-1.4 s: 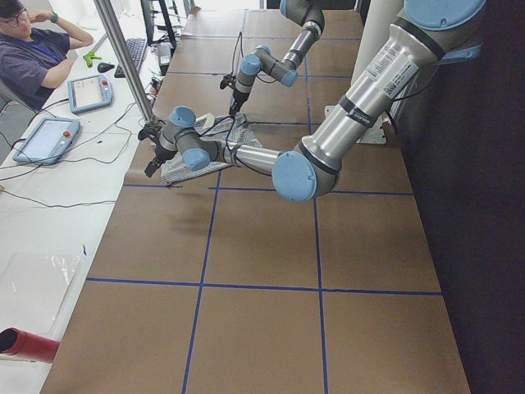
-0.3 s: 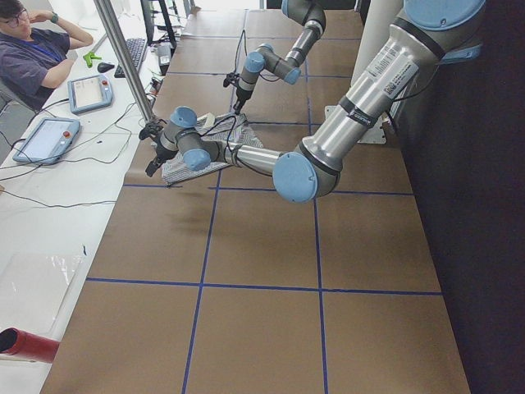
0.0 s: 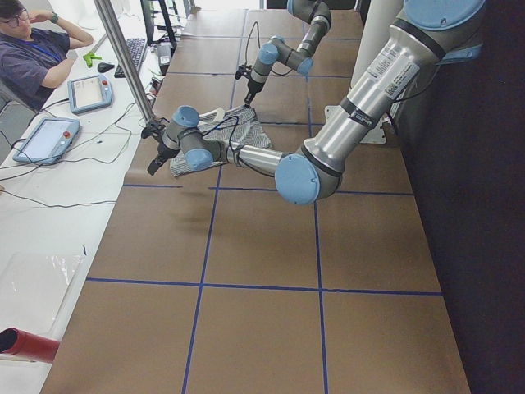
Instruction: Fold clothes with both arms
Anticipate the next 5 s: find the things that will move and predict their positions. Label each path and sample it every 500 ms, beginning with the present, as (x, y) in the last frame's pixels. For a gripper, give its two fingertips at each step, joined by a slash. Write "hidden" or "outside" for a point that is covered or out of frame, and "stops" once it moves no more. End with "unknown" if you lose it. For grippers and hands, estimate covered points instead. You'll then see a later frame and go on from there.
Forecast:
striped shirt: (221, 140) (231, 134) (241, 128) (251, 123) stops
robot's left gripper: (152, 174)/(165, 161) (153, 172)/(166, 159) (154, 172)/(167, 159) (155, 172)/(168, 159) (157, 171)/(170, 159) (158, 172)/(171, 159) (159, 174)/(171, 161) stops
robot's right gripper: (246, 108)/(246, 107) (279, 100)/(279, 100) (290, 102)/(290, 101) (292, 104)/(292, 97) (294, 105)/(290, 93) (296, 106)/(289, 96) (298, 108)/(292, 100) (297, 111)/(292, 104) (296, 111)/(292, 106) (294, 110)/(292, 107) (292, 108)/(292, 108)

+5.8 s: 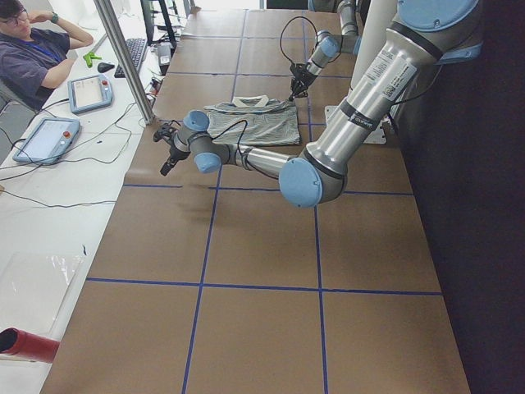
robot's left gripper: (164, 174)/(176, 161) (164, 174)/(176, 161) (166, 174)/(178, 161) (168, 174)/(180, 161) (173, 170)/(184, 156) stops
robot's right gripper: (290, 101)/(290, 101) (296, 100)/(296, 100) (298, 101)/(297, 97) (288, 99)/(284, 88) (281, 104)/(277, 94) (284, 105)/(281, 100) (288, 106)/(286, 103) (288, 106)/(287, 102) (287, 104)/(287, 103) (287, 97)/(287, 97) (290, 96)/(290, 95)

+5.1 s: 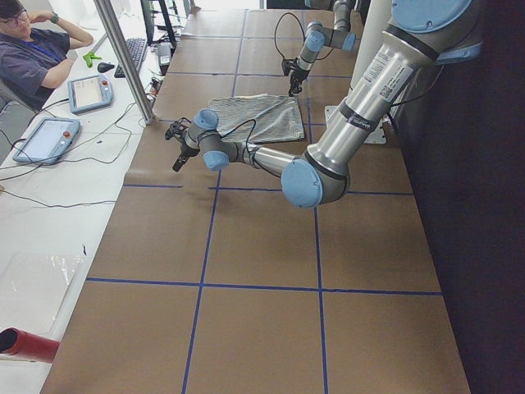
robot's left gripper: (176, 170)/(187, 157) (185, 162)/(194, 147) (230, 139)/(234, 121) (271, 134)/(268, 116) (285, 135)/(282, 127) (302, 137)/(299, 129) (306, 138)/(303, 130) (306, 139)/(303, 131) stops
robot's right gripper: (290, 97)/(290, 94) (282, 90)/(280, 83) (267, 74)/(268, 70) (256, 67)/(260, 65) stops

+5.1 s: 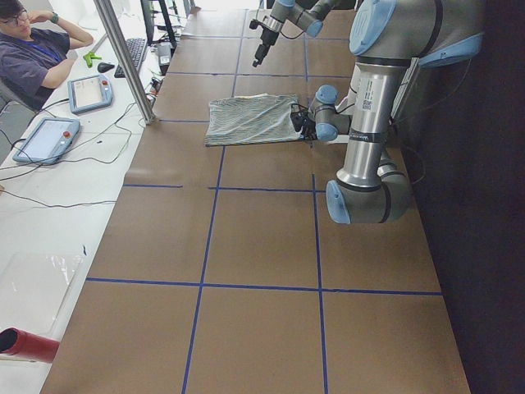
robot's left gripper: (304, 140)/(303, 134) (303, 136)/(303, 136) (302, 134)/(302, 134) (302, 131)/(302, 131) stops
robot's right gripper: (254, 67)/(258, 65) (254, 67)/(258, 65) (253, 67)/(259, 66) (264, 79)/(272, 76) (282, 96)/(289, 91) (286, 103)/(292, 97) (290, 104)/(295, 98) (291, 106)/(296, 100) (291, 107)/(297, 101) (292, 106)/(294, 103) (291, 104)/(292, 103)

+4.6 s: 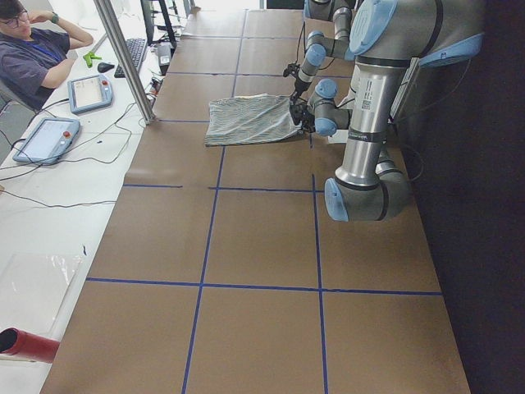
striped shirt: (254, 120) (254, 120) (254, 120) (254, 120) (254, 120) (254, 120) (254, 119) (254, 118) (265, 114) (270, 114) (266, 118)
robot's left gripper: (302, 129)/(302, 129) (302, 129)/(302, 129) (302, 129)/(302, 129) (302, 129)/(302, 129) (302, 129)/(302, 129) (302, 129)/(302, 129) (303, 129)/(303, 129) (302, 120)/(302, 120) (310, 94)/(310, 93) (293, 93)/(293, 93) (262, 108)/(262, 108)
robot's right gripper: (292, 105)/(294, 103) (291, 105)/(292, 103) (288, 105)/(294, 97) (289, 106)/(296, 97) (290, 107)/(296, 99) (291, 107)/(295, 101) (292, 104)/(292, 104) (290, 100)/(291, 100) (296, 75)/(296, 75) (288, 77)/(289, 77) (265, 91)/(266, 91)

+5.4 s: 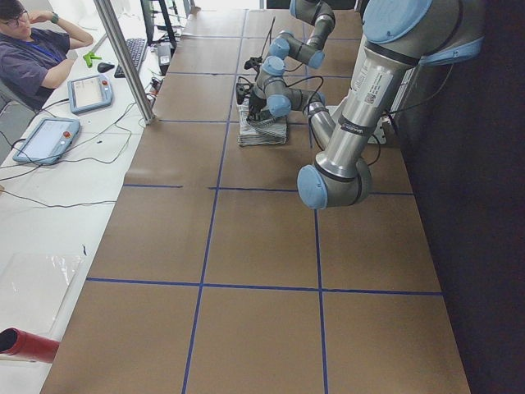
robot's left gripper: (249, 120)/(249, 120) (245, 129)/(245, 129) (244, 132)/(244, 128) (240, 134)/(242, 119) (240, 133)/(242, 117) (239, 133)/(241, 117) (227, 138)/(233, 122) (225, 139)/(232, 123) (226, 140)/(232, 124) (234, 142)/(238, 128) (242, 144)/(246, 130)
robot's right gripper: (251, 102)/(252, 102) (243, 105)/(244, 105) (239, 106)/(241, 104) (238, 109)/(243, 101) (251, 118)/(251, 106) (255, 119)/(253, 106) (251, 118)/(249, 105) (235, 118)/(235, 105) (213, 107)/(216, 95) (207, 98)/(211, 88) (209, 96)/(213, 86)

